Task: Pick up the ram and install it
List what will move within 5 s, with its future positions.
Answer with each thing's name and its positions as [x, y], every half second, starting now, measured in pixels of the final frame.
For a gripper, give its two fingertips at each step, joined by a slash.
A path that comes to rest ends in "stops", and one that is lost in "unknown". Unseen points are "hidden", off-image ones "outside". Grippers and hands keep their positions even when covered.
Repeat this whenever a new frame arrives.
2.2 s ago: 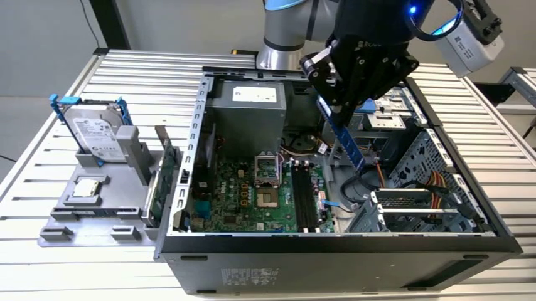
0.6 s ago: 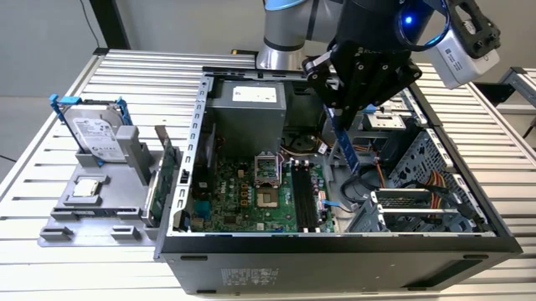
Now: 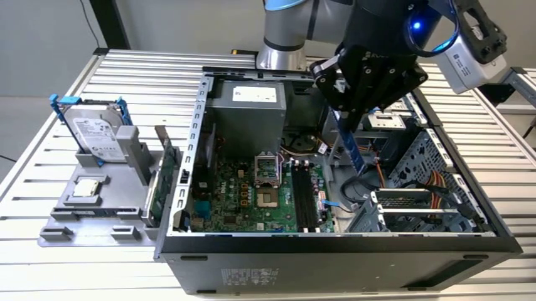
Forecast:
blue RAM stick: [347, 137] [353, 141] [356, 145] [357, 149] [350, 155] [344, 161] [341, 165] [338, 169] [335, 171] [333, 172] [331, 174]
gripper: [347, 128]/[347, 128] [353, 130]/[353, 130] [358, 134]/[358, 134] [356, 139]/[356, 139] [354, 143]/[354, 143] [343, 147]/[343, 147] [339, 151]/[339, 151] [337, 155]/[337, 155] [333, 159]/[333, 159] [332, 160]/[332, 160] [331, 163]/[331, 163]

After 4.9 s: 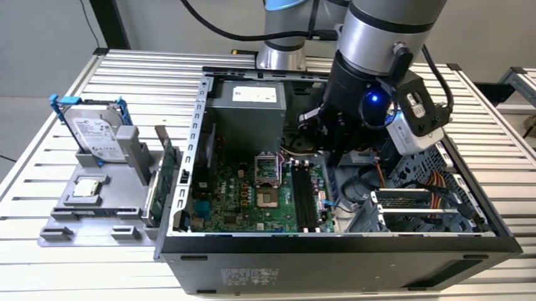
blue RAM stick: [332, 174] [329, 175] [326, 177] [325, 179] [323, 181] [321, 182] [320, 185] [320, 187] [318, 189] stops
gripper: [331, 162]/[331, 162] [328, 166]/[328, 166] [326, 165]/[326, 165] [323, 164]/[323, 164] [323, 168]/[323, 168] [321, 171]/[321, 171] [320, 174]/[320, 174] [319, 177]/[319, 177] [318, 180]/[318, 180] stops

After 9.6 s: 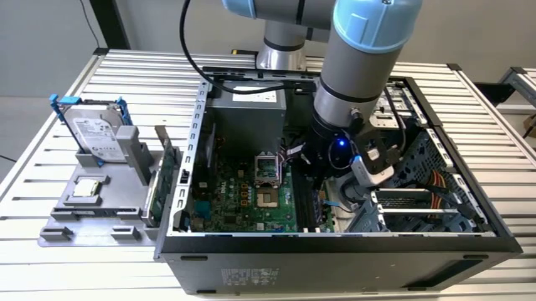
gripper: [315, 186]/[315, 186] [315, 186]/[315, 186] [314, 187]/[314, 187] [314, 187]/[314, 187] [313, 187]/[313, 187] [313, 187]/[313, 187] [313, 187]/[313, 187] [314, 187]/[314, 187] [314, 187]/[314, 187] [314, 188]/[314, 188] [329, 186]/[300, 186]

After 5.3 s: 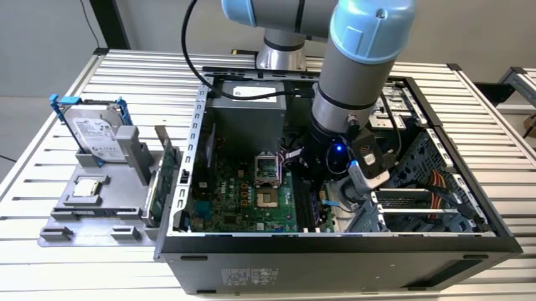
gripper: [338, 185]/[292, 184] [341, 179]/[294, 179] [342, 175]/[295, 175] [317, 179]/[317, 179] stops

